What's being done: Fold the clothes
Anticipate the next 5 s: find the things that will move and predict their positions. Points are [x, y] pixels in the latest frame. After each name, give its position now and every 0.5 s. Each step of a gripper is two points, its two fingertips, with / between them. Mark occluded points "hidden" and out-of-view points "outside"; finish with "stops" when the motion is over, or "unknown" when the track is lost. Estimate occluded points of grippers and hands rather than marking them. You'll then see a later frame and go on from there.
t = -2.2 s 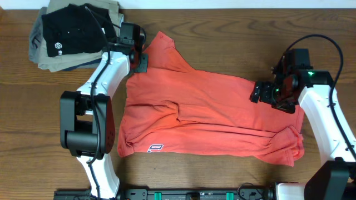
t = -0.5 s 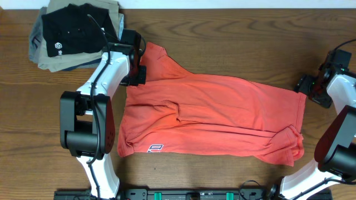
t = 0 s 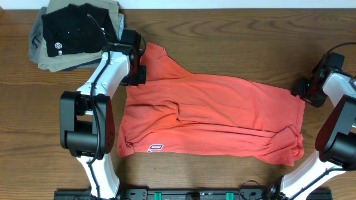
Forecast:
red t-shirt: [204, 113] [205, 116] [207, 120] [206, 123] [206, 124] [206, 124] [206, 124] [206, 124] [206, 125] [209, 129] [211, 132]
robot's left gripper: [134, 80]/[135, 81] [134, 81]/[135, 81] [126, 79]/[127, 79] [118, 98]/[119, 98] [107, 104]/[108, 103] [113, 102]/[136, 98] [127, 104]/[147, 103] [143, 106]/[150, 107] [141, 114]/[141, 114] [121, 117]/[122, 117] [107, 128]/[108, 128]
robot's right gripper: [295, 93]/[308, 100] [300, 98]/[300, 99] [297, 99]/[297, 99] [310, 97]/[310, 97] [308, 113]/[308, 113] [307, 112]/[307, 112] [306, 110]/[306, 110] [306, 110]/[306, 110] [305, 110]/[305, 110] [302, 113]/[302, 113] [312, 123]/[312, 123]

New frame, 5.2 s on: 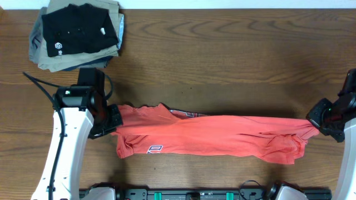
red t-shirt: [212, 134] [220, 139] [217, 139] [217, 139] [217, 139] [216, 139] [216, 139] [216, 139] [213, 138] [206, 136] [185, 131]
robot's left gripper: [111, 129]/[112, 129] [122, 138]/[123, 137] [130, 138]/[131, 137] [129, 141]/[129, 141] [122, 144]/[136, 139] [130, 133]/[144, 130] [150, 132]/[150, 132] [150, 134]/[151, 134] [145, 134]/[145, 134] [126, 131]/[126, 131] [111, 131]/[112, 130]
robot's right gripper: [317, 124]/[317, 124] [333, 127]/[333, 127] [321, 135]/[321, 135] [326, 139]/[327, 139] [316, 131]/[330, 157] [303, 118]/[315, 135] [281, 135]/[281, 135] [280, 145]/[281, 146] [279, 148]/[279, 148] [274, 144]/[275, 145] [257, 129]/[260, 131]

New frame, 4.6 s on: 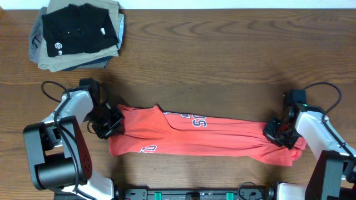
red t-shirt: [203, 134] [179, 129] [171, 130] [173, 130] [175, 131] [175, 131] [174, 131] [172, 131] [185, 130] [189, 129] [181, 130]
robot's left gripper: [123, 131]/[123, 131] [103, 131]/[103, 131] [85, 127]/[85, 127] [85, 129]/[86, 129] [83, 132]/[88, 126] [77, 139]/[94, 119] stops
robot's right gripper: [270, 140]/[271, 141] [258, 127]/[261, 128] [253, 117]/[258, 119] [249, 126]/[251, 127] [273, 119]/[277, 121] [271, 116]/[295, 131] [250, 125]/[271, 138] [249, 136]/[250, 136] [268, 132]/[269, 132] [275, 113]/[275, 114] [242, 110]/[242, 110]

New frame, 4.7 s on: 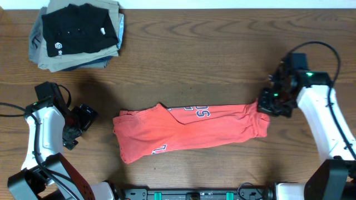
red t-shirt: [185, 129] [179, 130] [176, 130] stops
robot's right gripper: [259, 110]/[259, 110] [234, 109]/[234, 109] [214, 118]/[214, 118] [197, 122]/[200, 123] [187, 122]/[204, 124] [202, 122]/[205, 122] [193, 133]/[193, 133] [206, 116]/[209, 117] [214, 119]/[216, 119] [222, 121]/[222, 121] [220, 128]/[223, 128]

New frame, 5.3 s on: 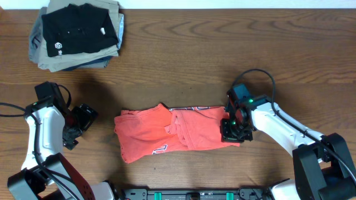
red t-shirt: [175, 131] [175, 131] [175, 131] [175, 131] [175, 131] [178, 129] [170, 127] [164, 126] [176, 128] [189, 131] [192, 133]
robot's left gripper: [78, 139]/[95, 118] [79, 139]/[96, 118] [95, 139]/[113, 121] [109, 143]/[125, 126] [120, 148]/[136, 133] [131, 137]/[133, 135] [121, 134]/[121, 133] [124, 114]/[125, 114] [167, 119]/[168, 119] [192, 129]/[193, 129] [196, 133]/[198, 134]
robot's right gripper: [222, 140]/[226, 141] [227, 123]/[236, 124] [246, 95]/[273, 104] [246, 96]/[273, 103] [246, 96]/[273, 104] [245, 97]/[272, 104] [245, 98]/[272, 106] [237, 102]/[263, 109] [231, 107]/[255, 113] stops

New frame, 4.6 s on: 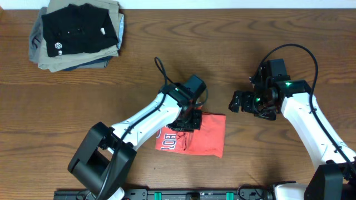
robot's left gripper: [194, 131]/[195, 131] [196, 134]/[200, 135] [191, 142]/[208, 144] [178, 127]/[196, 129] [163, 119]/[181, 118] [186, 124]/[200, 123] [197, 128]/[207, 129] [211, 134]/[211, 134] [223, 136]/[226, 137] [210, 131]/[224, 134] [175, 134]/[194, 133]
robot's right gripper: [230, 107]/[255, 113] [230, 107]/[255, 113] [230, 106]/[255, 112] [228, 106]/[252, 112] [217, 105]/[239, 109] [218, 106]/[241, 110] [219, 106]/[242, 110] [219, 107]/[242, 112] [224, 106]/[248, 111] [238, 100]/[260, 109] [247, 98]/[269, 108]

